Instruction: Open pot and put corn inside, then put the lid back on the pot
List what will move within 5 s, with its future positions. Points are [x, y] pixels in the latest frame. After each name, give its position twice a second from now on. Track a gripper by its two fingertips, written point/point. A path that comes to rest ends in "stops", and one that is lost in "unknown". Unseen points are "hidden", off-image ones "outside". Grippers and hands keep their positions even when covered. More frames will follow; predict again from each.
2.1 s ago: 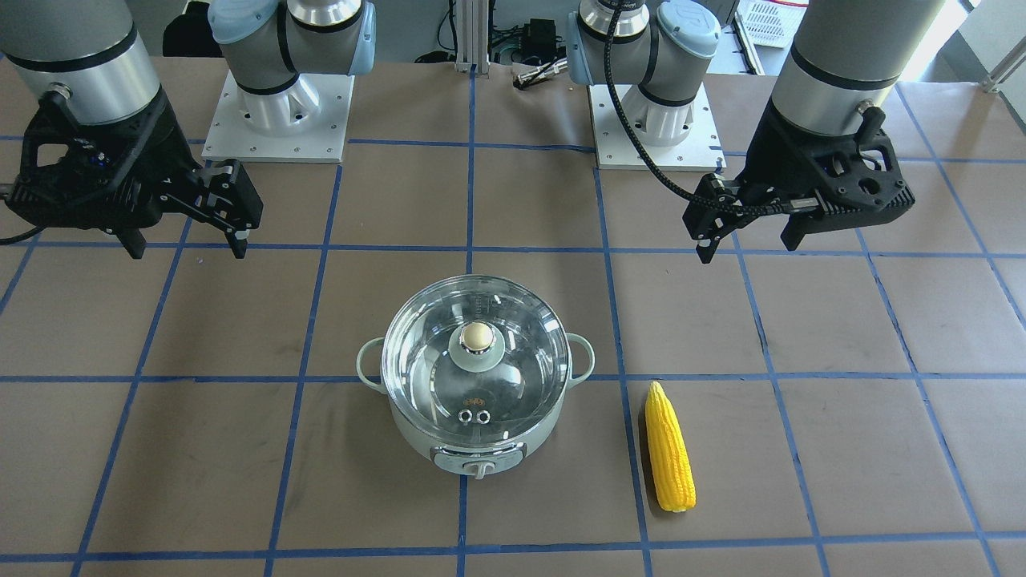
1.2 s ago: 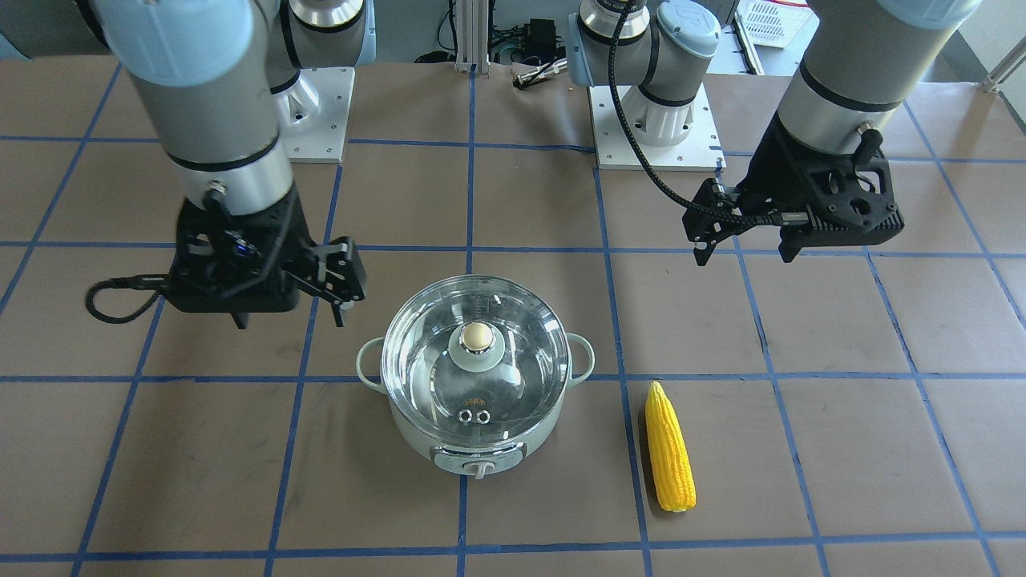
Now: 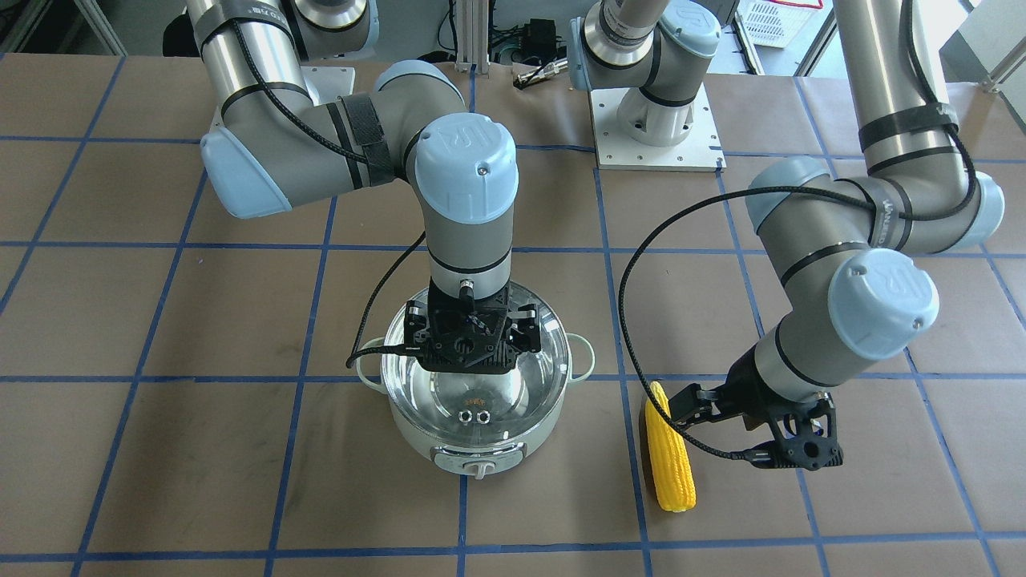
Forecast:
glass pot lid: [476, 356] [476, 356] [480, 357] [404, 342] [261, 313] [119, 284] [75, 278] [46, 276] stops
yellow corn cob: [669, 447] [669, 447] [669, 447] [672, 447] [678, 445] [684, 444] [665, 404] [642, 359] [589, 357] [534, 359] [478, 362]
robot's left gripper: [743, 423]/[680, 425] [722, 434]/[663, 436] [712, 441]/[655, 444] [706, 442]/[651, 446] [696, 442]/[651, 448] [687, 442]/[662, 447] [715, 397]/[688, 404] [656, 353]/[633, 358] [529, 326]/[504, 326] [490, 337]/[467, 337] [490, 349]/[468, 349]
robot's right gripper: [504, 372]/[432, 367] [506, 358]/[443, 355] [498, 358]/[460, 357] [493, 354]/[454, 352] [352, 314]/[307, 314] [130, 268]/[79, 271] [40, 253]/outside stops

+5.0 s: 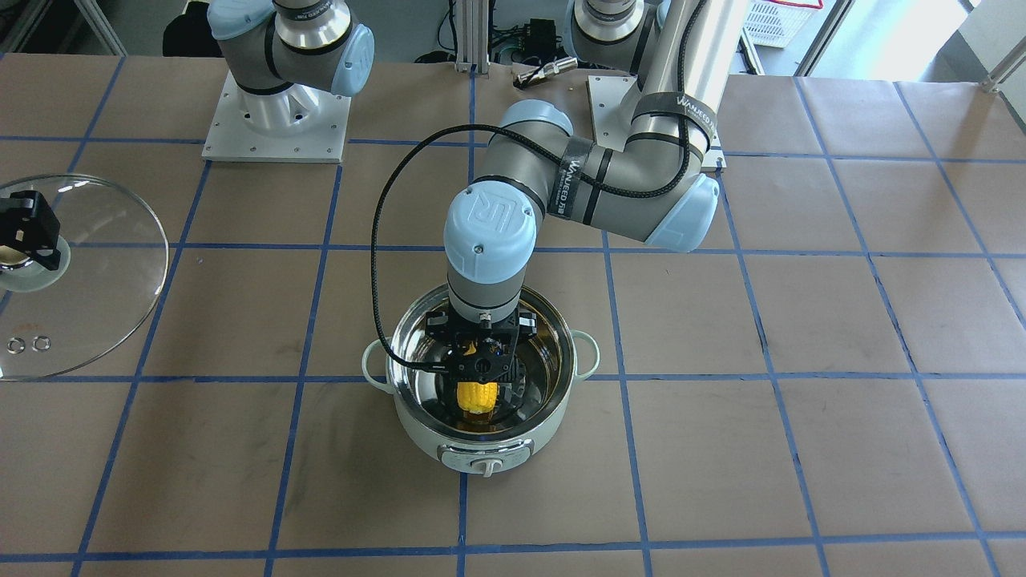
glass pot lid: [43, 276] [43, 277] [47, 277] [53, 277] [179, 302] [330, 332] [439, 352] [477, 354] stops
robot's left gripper: [490, 349]/[468, 349] [499, 354]/[461, 354] [513, 348]/[448, 348] [585, 336]/[512, 334] [717, 317]/[637, 315] [771, 294]/[687, 291] [779, 277]/[694, 274] stops
robot's right gripper: [39, 257]/outside [38, 259]/outside [41, 260]/outside [46, 259]/outside [159, 288]/[108, 288] [353, 339]/[308, 336] [466, 344]/[426, 342] [492, 353]/[453, 352] stops

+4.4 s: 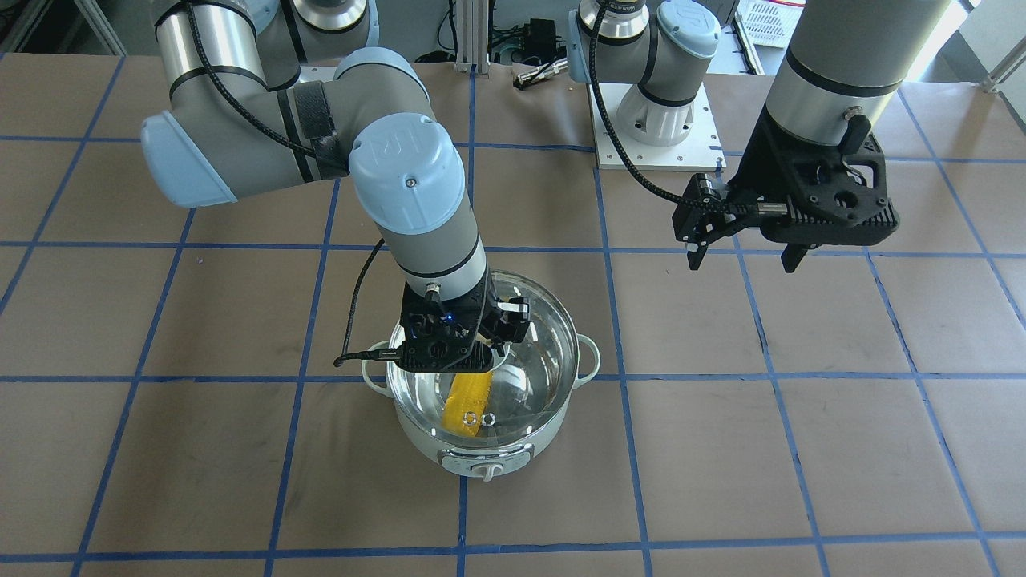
robot's left gripper: [780, 267]/[694, 265] [777, 270]/[692, 269] [775, 270]/[689, 268] [773, 254]/[686, 252] [754, 236]/[673, 240] [743, 239]/[664, 243] [744, 248]/[664, 251] stops
robot's right gripper: [495, 358]/[457, 357] [495, 358]/[458, 357] [496, 357]/[458, 357] [496, 360]/[459, 359] [501, 361]/[454, 360] [498, 363]/[444, 363] [375, 334]/[308, 337] [266, 246]/[174, 248] stops

